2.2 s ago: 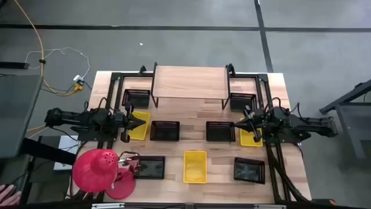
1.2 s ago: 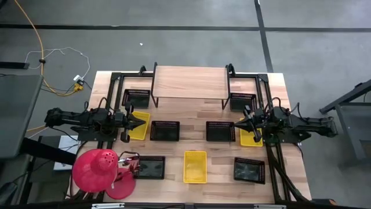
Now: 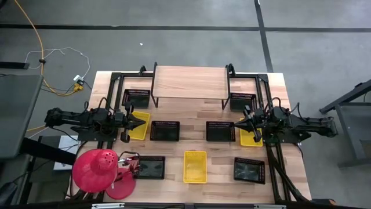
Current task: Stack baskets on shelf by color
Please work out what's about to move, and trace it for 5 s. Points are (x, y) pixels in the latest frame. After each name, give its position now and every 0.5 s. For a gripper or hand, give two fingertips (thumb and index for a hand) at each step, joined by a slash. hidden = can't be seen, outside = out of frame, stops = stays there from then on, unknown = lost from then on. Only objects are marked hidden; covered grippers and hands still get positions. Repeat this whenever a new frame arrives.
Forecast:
robot's left gripper: (146, 123)/(146, 123) (146, 123)/(146, 123) (146, 123)/(146, 123) (144, 119)/(144, 119) (140, 99)/(141, 102) (145, 109)/(147, 117) (149, 121)/(149, 130) (148, 114)/(148, 123) (145, 108)/(145, 116) (143, 108)/(142, 116) (143, 109)/(142, 116)

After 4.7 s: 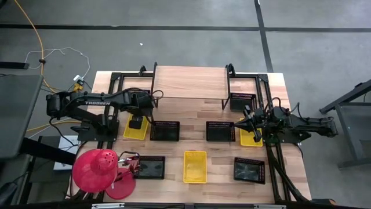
yellow plastic basket: (137, 125) (137, 125) (137, 125) (137, 125) (137, 125) (135, 125) (143, 120) (153, 116) (165, 99) (169, 86) (164, 83)
robot's left gripper: (143, 110)/(142, 117) (143, 109)/(141, 116) (143, 109)/(141, 116) (143, 111)/(141, 117) (143, 112)/(142, 115) (142, 112)/(142, 113) (147, 105)/(147, 105) (155, 100)/(155, 100) (171, 86)/(171, 86) (166, 67)/(166, 67) (167, 68)/(167, 68)

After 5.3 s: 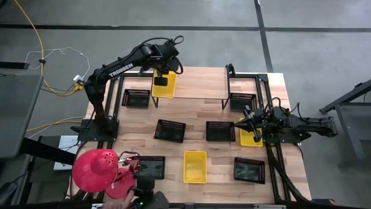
robot's left gripper: (167, 68)/(167, 69) (169, 65)/(168, 68) (168, 72)/(168, 73) (165, 73)/(165, 73) (169, 68)/(169, 68) (169, 67)/(169, 67) (167, 71)/(167, 71) (159, 86)/(159, 86) (156, 95)/(156, 95) (154, 108)/(154, 108) (155, 111)/(155, 111)
robot's right gripper: (234, 125)/(234, 125) (234, 125)/(234, 125) (234, 125)/(234, 125) (234, 125)/(234, 125) (234, 125)/(234, 125) (234, 125)/(234, 125) (234, 125)/(234, 125) (234, 125)/(234, 125) (233, 123)/(233, 123) (239, 111)/(239, 111) (220, 120)/(220, 117)

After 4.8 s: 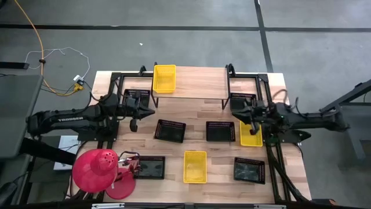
yellow plastic basket: (195, 167) (195, 167) (195, 167) (195, 167) (195, 165) (192, 154) (183, 127) (171, 89) (167, 74) stops
robot's right gripper: (231, 114)/(231, 114) (207, 137)/(206, 129) (197, 153)/(195, 145) (197, 157)/(196, 149) (197, 153)/(197, 152) (195, 145)/(194, 145) (192, 103)/(192, 103) (177, 65)/(177, 65) (171, 59)/(171, 59) (173, 60)/(173, 60) (173, 64)/(173, 63)

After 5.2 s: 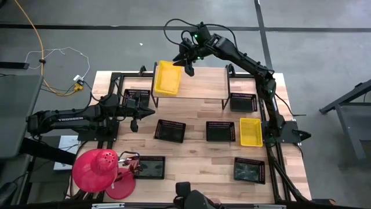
yellow plastic basket: (166, 81) (166, 81) (166, 81) (171, 81) (174, 81) (173, 81) (172, 81) (169, 80) stops
hand on the right: (204, 206)/(208, 199) (199, 206)/(201, 198) (194, 205)/(195, 197) (199, 207)/(199, 200) (204, 208)/(204, 202) (209, 208)/(209, 202) outside outside (203, 207)/(203, 200) outside outside
robot's right gripper: (173, 65)/(173, 61) (177, 66)/(176, 61) (167, 62)/(167, 62) (171, 63)/(171, 63) (182, 73)/(182, 73) (194, 68)/(194, 68) (190, 79)/(190, 79) (183, 73)/(183, 73) (182, 66)/(182, 66) (204, 78)/(204, 78) (226, 93)/(226, 93)

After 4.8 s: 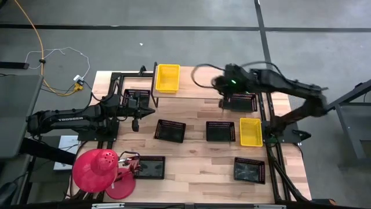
robot's right gripper: (214, 88)/(214, 88) (237, 96)/(237, 96) (238, 96)/(239, 96) (238, 95)/(238, 95) (235, 102)/(235, 101) (242, 117)/(245, 111) (246, 121)/(249, 116) (246, 121)/(250, 116) (247, 121)/(250, 116) (247, 123)/(250, 117) (251, 121)/(251, 120)

